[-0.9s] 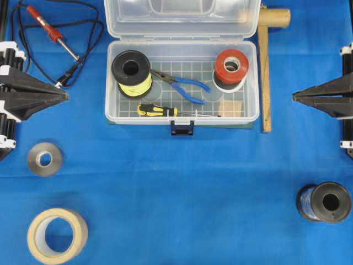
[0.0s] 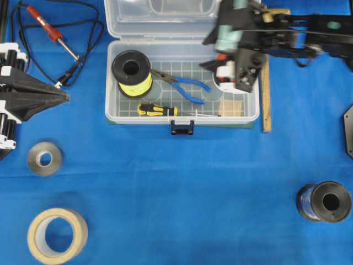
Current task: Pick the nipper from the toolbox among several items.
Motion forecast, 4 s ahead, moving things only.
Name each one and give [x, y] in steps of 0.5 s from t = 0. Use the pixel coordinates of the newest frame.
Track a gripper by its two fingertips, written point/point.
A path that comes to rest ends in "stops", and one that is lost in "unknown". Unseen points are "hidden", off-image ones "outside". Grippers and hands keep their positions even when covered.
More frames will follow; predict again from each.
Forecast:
blue-handled nipper pliers: [182, 86] [182, 86] [182, 86] [182, 81] [186, 94] [182, 147] [179, 177] stops
robot's right gripper: [199, 68]/[206, 40] [185, 86]/[191, 60] [184, 84]/[187, 73] [183, 68]/[185, 60] [190, 101]/[191, 91] [183, 177]/[184, 168] [185, 182]/[187, 165] [191, 178]/[192, 142] [240, 125]/[243, 86]

